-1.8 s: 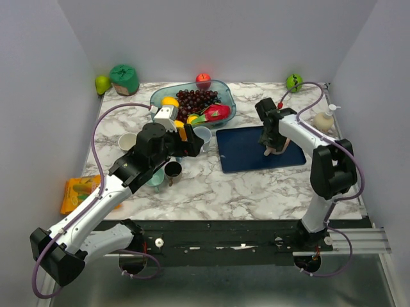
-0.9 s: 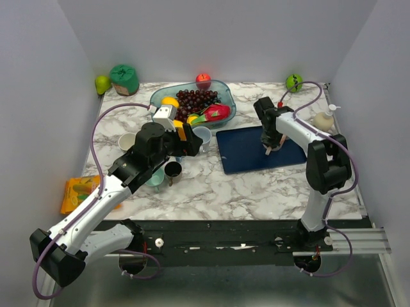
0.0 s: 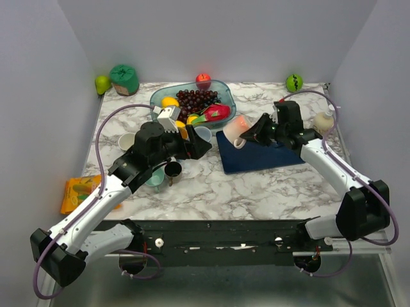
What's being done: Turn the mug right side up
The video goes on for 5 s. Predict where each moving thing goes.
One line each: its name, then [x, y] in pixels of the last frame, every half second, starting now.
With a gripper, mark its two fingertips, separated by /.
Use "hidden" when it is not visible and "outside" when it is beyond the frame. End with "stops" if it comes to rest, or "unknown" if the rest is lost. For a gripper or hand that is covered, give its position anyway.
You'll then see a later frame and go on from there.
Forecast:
pink mug: [237, 129] [227, 102] [231, 106] [229, 118] [233, 120] [229, 130] [221, 149] [215, 164] [216, 166] [217, 154] [217, 144]
robot's left gripper: [194, 143]/[211, 145] [217, 135]/[229, 135] [225, 119]/[234, 118] [222, 125]/[230, 127] [227, 131]/[235, 134] [225, 137]/[225, 137] [210, 157]/[211, 158] [208, 170]/[209, 170] [205, 173]/[207, 173] [210, 152]/[211, 150] [210, 146]/[211, 144]
robot's right gripper: [242, 136]/[244, 137] [232, 113]/[233, 114] [227, 110]/[227, 111] [226, 121]/[226, 121] [223, 123]/[223, 123] [224, 128]/[224, 128] [234, 135]/[239, 137] [224, 153]/[224, 153] [230, 163]/[232, 163] [231, 172]/[240, 170] [223, 150]/[233, 146]

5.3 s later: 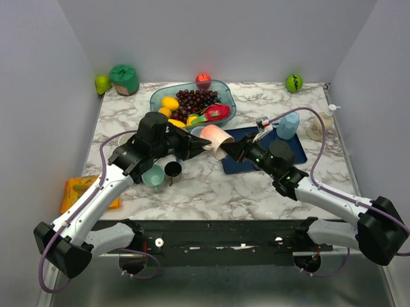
pink mug: [217, 141] [213, 150] [208, 167] [201, 167] stops
light blue faceted mug: [287, 126] [287, 126] [287, 126] [287, 126] [287, 126] [287, 126] [287, 126] [288, 129] [292, 139] [293, 141] [292, 143]
robot's left gripper: [210, 144]/[210, 143] [192, 156]/[200, 141] [168, 153]/[187, 148] [160, 149]/[181, 147] [157, 148]/[178, 147] [156, 148]/[178, 147] [158, 147]/[181, 146] [160, 146]/[183, 145] [161, 147]/[183, 147] stops
robot's right gripper: [222, 144]/[224, 143] [223, 147]/[223, 147] [216, 166]/[216, 166] [209, 163]/[210, 163] [204, 163]/[215, 158] [237, 129]/[253, 129] [268, 111]/[270, 112] [276, 116]/[278, 117] [282, 135]/[283, 135] [283, 141]/[292, 145] [286, 147]/[295, 152]

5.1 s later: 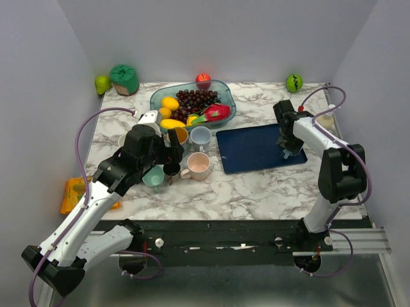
light blue faceted mug: [292, 143] [292, 142] [293, 141] [275, 126] [253, 113] [230, 105] [226, 100] [218, 104] [213, 128] [212, 165] [214, 176]
robot's left gripper: [161, 149]/[183, 149] [161, 149]/[183, 149] [161, 149]/[183, 149] [163, 149]/[185, 149] [193, 137]/[209, 138] [213, 122]/[223, 123] [219, 118]/[222, 118] [219, 118]/[219, 118] [205, 140]/[207, 140] [204, 179]/[206, 180] [206, 188]/[208, 189]
robot's right gripper: [286, 149]/[295, 154] [288, 148]/[297, 153] [293, 148]/[293, 148] [281, 136]/[281, 136] [253, 124]/[253, 124] [231, 121]/[231, 121] [224, 119]/[224, 119] [223, 120]/[223, 120] [246, 131]/[252, 134] [254, 142]/[264, 148] [253, 147]/[264, 153]

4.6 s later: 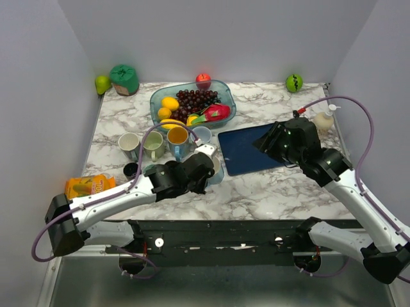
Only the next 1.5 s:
robot's left gripper: [204, 183]/[206, 184] [208, 187]/[210, 188] [205, 175]/[225, 185] [181, 147]/[205, 156]
robot's right gripper: [254, 143]/[264, 149] [254, 148]/[264, 154] [255, 150]/[266, 157] [265, 144]/[279, 150]

